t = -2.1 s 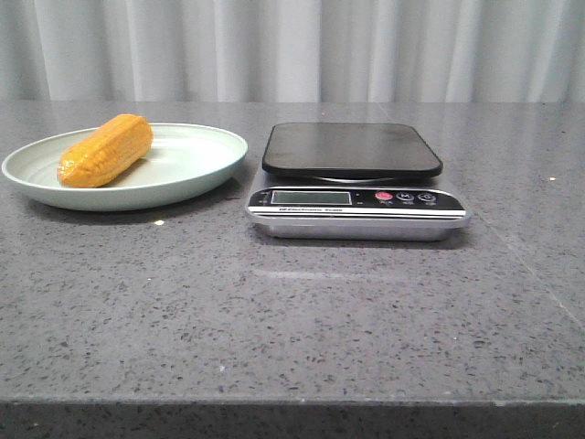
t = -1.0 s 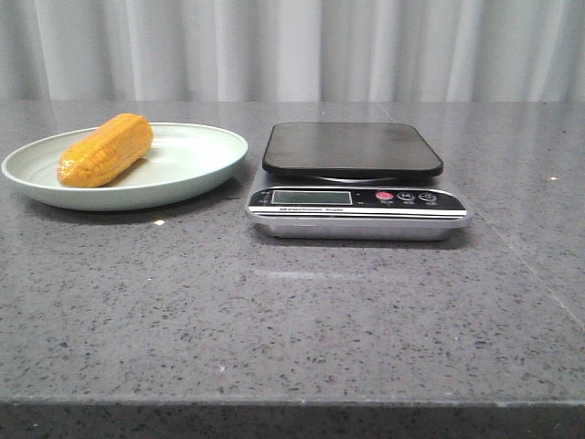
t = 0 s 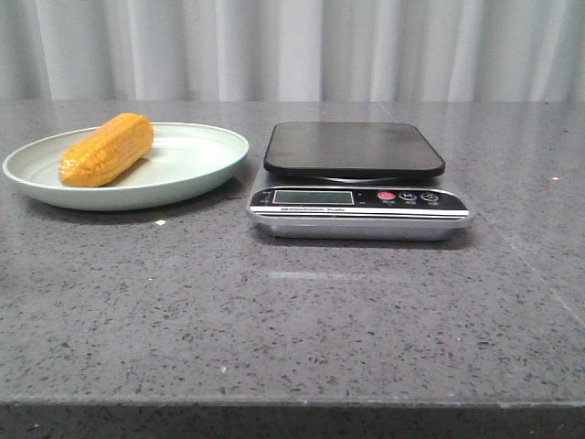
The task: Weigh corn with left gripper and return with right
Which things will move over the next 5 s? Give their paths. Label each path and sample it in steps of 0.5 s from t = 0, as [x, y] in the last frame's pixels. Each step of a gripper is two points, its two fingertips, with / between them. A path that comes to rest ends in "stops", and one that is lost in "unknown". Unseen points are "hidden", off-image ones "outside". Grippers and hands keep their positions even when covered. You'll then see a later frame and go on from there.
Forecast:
orange corn cob: [105, 151] [105, 151] [105, 151] [143, 111] [200, 83] [315, 103] [329, 115] [344, 118] [339, 118] [336, 118] [333, 118]
left gripper: outside outside [70, 110]/[152, 101] [112, 98]/[182, 96] [173, 93]/[233, 96] [292, 118]/[354, 117] [303, 127]/[369, 124] [315, 110]/[397, 94] outside outside outside

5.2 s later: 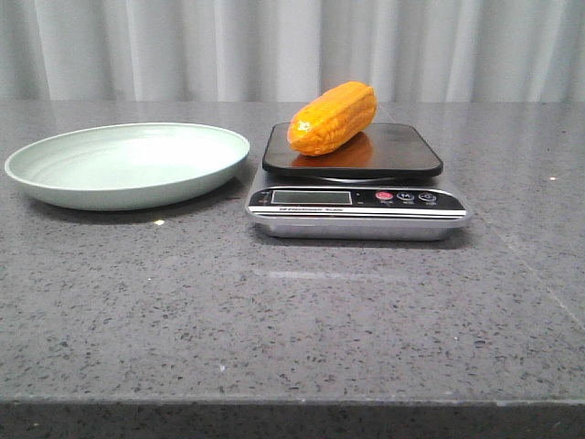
orange corn cob: [332, 118] [330, 118] [329, 118] [329, 118] [329, 118] [329, 118] [338, 117] [197, 112] [109, 133] [111, 148] [112, 152]
right gripper: outside outside outside outside outside [307, 89]/[396, 102] [308, 121]/[378, 129] [158, 123]/[229, 139] [54, 122]/[146, 150] outside outside

